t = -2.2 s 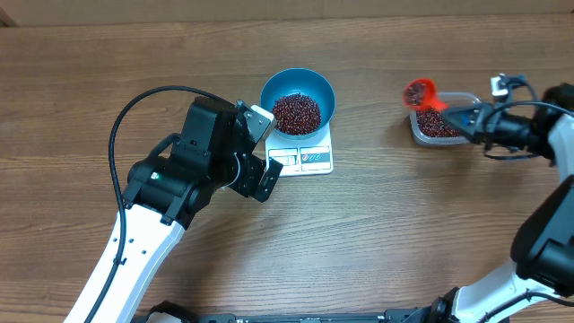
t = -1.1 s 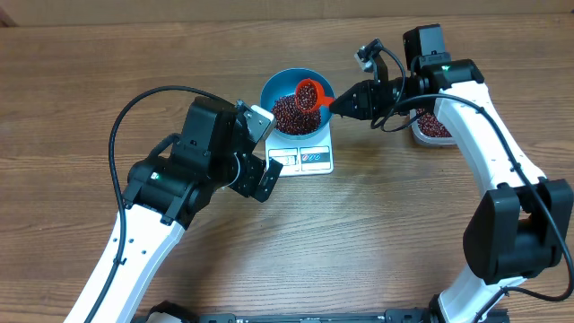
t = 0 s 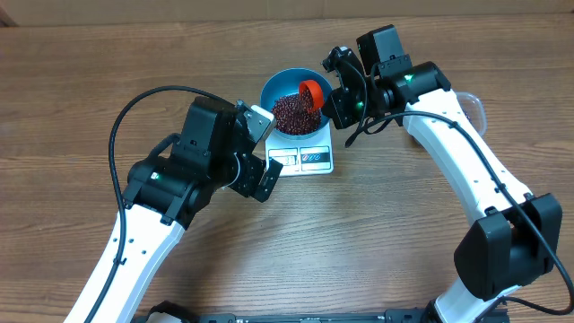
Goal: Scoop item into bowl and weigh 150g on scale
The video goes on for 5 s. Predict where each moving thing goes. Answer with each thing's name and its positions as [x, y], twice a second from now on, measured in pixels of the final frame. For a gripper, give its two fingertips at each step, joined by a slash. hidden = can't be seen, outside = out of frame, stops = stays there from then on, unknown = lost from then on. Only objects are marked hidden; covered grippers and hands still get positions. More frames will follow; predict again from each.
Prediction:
red measuring scoop: [314, 95] [315, 96] [310, 92] [310, 91] [309, 91] [309, 93] [308, 96] [306, 100] [351, 73] [436, 80] hidden
robot's right gripper: [327, 110]/[327, 110] [328, 110]/[328, 110] [323, 109]/[323, 109] [321, 109]/[321, 109] [322, 109]/[322, 109] [323, 110]/[323, 110] [322, 113]/[322, 113] [321, 115]/[321, 115] [334, 102]/[334, 102] [458, 111]/[458, 111] [456, 132]/[456, 132]

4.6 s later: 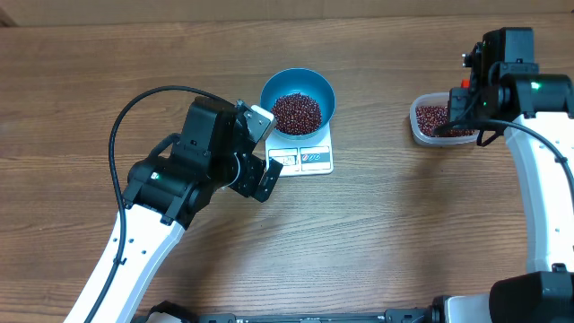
red measuring scoop: [465, 88] hidden hidden hidden hidden hidden hidden hidden hidden [436, 122] [435, 121]
robot's right gripper: [464, 115]/[464, 115] [455, 134]/[455, 134] [466, 132]/[466, 132] [464, 133]/[464, 133] [454, 134]/[454, 134] [440, 136]/[440, 136] [432, 131]/[432, 131] [444, 128]/[444, 128] [436, 132]/[436, 132] stops

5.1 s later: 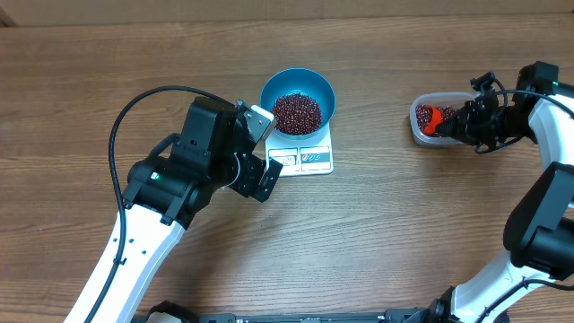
red measuring scoop: [435, 121] [439, 120] [449, 120] [445, 115] [432, 104] [376, 92] [323, 85] [313, 90] [309, 96] stops
robot's right gripper: [438, 130]/[438, 130] [448, 130]/[448, 130] [461, 132]/[461, 132] [462, 130]/[462, 130] [453, 121]/[453, 121] [400, 101]/[400, 101] [338, 105]/[338, 105] [327, 105]/[327, 105] [322, 107]/[322, 107] stops

